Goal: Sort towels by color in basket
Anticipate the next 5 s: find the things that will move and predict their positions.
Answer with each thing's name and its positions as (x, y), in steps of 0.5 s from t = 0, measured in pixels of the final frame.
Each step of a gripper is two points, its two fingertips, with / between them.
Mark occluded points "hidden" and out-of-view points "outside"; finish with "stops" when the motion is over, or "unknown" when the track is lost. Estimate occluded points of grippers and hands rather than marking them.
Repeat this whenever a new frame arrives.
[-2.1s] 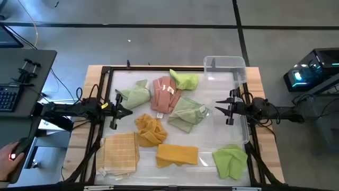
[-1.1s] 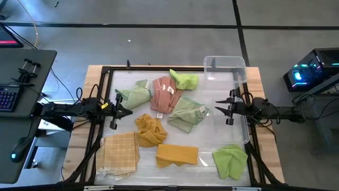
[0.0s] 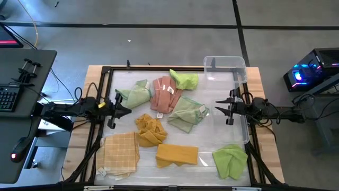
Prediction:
crumpled mustard yellow towel: (150, 131) (150, 131) (150, 131) (150, 131) (150, 131) (159, 123) (169, 119) (170, 118) stops
robot's left gripper: (132, 111)/(132, 111) (130, 107)/(130, 108) (145, 106)/(144, 109) (146, 126)/(145, 133) (147, 134)/(146, 139) (155, 124)/(155, 124) (163, 121)/(163, 121) (164, 121)/(164, 121) stops
robot's right gripper: (215, 107)/(215, 102) (214, 107)/(215, 103) (213, 109)/(214, 104) (213, 109)/(213, 105) (213, 109)/(213, 105) (213, 109)/(213, 105) (213, 109)/(214, 105) (224, 104)/(223, 100) (196, 111)/(196, 106) (173, 117)/(173, 111) (167, 121)/(167, 117)

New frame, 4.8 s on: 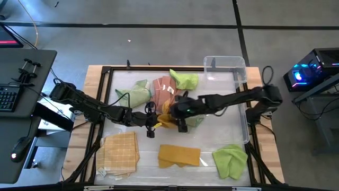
crumpled mustard yellow towel: (171, 116) (169, 116) (177, 112) (202, 108) (210, 113) (219, 118) (224, 122) (226, 124) stops
robot's left gripper: (165, 118)/(165, 118) (163, 114)/(163, 116) (155, 109)/(156, 112) (155, 110)/(156, 113) (155, 111)/(156, 114) (156, 110)/(157, 113) (158, 110)/(158, 113) (158, 110)/(159, 113) (159, 111)/(159, 114) stops
robot's right gripper: (169, 121)/(168, 114) (170, 116)/(170, 115) (189, 112)/(189, 112) (211, 104)/(211, 104) (231, 103)/(231, 103) (230, 121)/(231, 120) (232, 126)/(234, 122) (226, 127)/(229, 123) (223, 120)/(227, 117) (226, 115)/(231, 112) (187, 120)/(188, 114)

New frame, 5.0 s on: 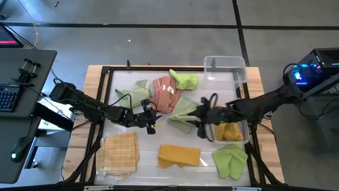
sage green checked towel: (188, 114) (188, 114) (186, 113) (197, 95) (213, 70) (221, 69) (232, 70) (222, 72) stops
robot's right gripper: (186, 121)/(187, 115) (180, 120)/(181, 113) (182, 119)/(182, 119) (191, 88)/(191, 88) (226, 57)/(226, 56) (240, 50)/(241, 50) (230, 56)/(231, 55) (231, 54)/(235, 52) (194, 64)/(197, 61) (181, 80)/(184, 75) (184, 83)/(185, 81)

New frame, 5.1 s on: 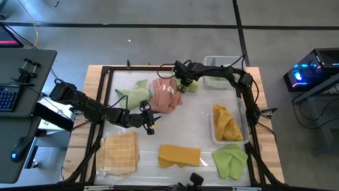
lime green towel: (185, 81) (198, 69) (217, 65) (224, 68) (223, 72) stops
robot's left gripper: (161, 113)/(161, 116) (161, 114)/(162, 117) (161, 114)/(162, 117) (161, 114)/(162, 117) (161, 114)/(162, 117) (161, 114)/(162, 117) (161, 114)/(162, 117) (161, 114)/(162, 117) (143, 100)/(144, 103) (131, 96)/(134, 101) (129, 97)/(134, 102)
robot's right gripper: (185, 83)/(185, 82) (190, 72)/(190, 72) (228, 56)/(228, 56) (225, 65)/(225, 65) (222, 70)/(224, 66) (223, 69)/(225, 67) (233, 70)/(234, 67) (217, 68)/(219, 66) (197, 88)/(198, 85) (190, 111)/(191, 108) (178, 117)/(179, 112)

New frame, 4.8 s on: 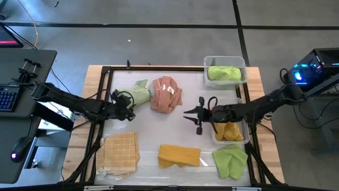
pale mint green towel: (135, 95) (135, 95) (136, 95) (143, 109) (153, 110) (163, 111) (187, 93) (218, 67) (223, 70) (223, 72) (224, 73)
robot's left gripper: (131, 98)/(136, 103) (129, 99)/(134, 104) (132, 110)/(132, 110) (143, 117)/(143, 117) (145, 128)/(145, 128) (145, 128)/(144, 130) (145, 124)/(145, 127) (146, 120)/(146, 124) (146, 118)/(146, 121) (146, 115)/(147, 118) (146, 115)/(147, 118)
robot's right gripper: (183, 117)/(183, 113) (172, 120)/(172, 113) (168, 125)/(169, 119) (158, 128)/(158, 119) (150, 128)/(148, 118) (153, 127)/(153, 127) (195, 87)/(196, 87) (226, 60)/(227, 59) (221, 69)/(221, 68) (223, 75)/(224, 72) (225, 71)/(229, 68)

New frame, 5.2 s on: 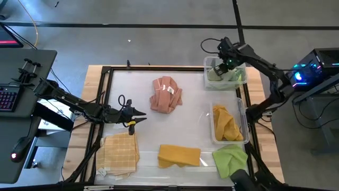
salmon pink towel: (166, 95) (166, 95) (166, 95) (166, 95) (170, 97) (179, 102) (189, 108) (205, 103) (225, 99) (229, 114) (227, 123)
robot's right gripper: (224, 70)/(228, 68) (226, 75)/(228, 73) (219, 67)/(223, 65) (173, 106)/(173, 101) (158, 99)/(161, 91) (163, 104)/(164, 101) (181, 107)/(181, 107) (219, 97)/(219, 97) (237, 87)/(237, 87) (235, 113)/(235, 112) (229, 127)/(229, 126)

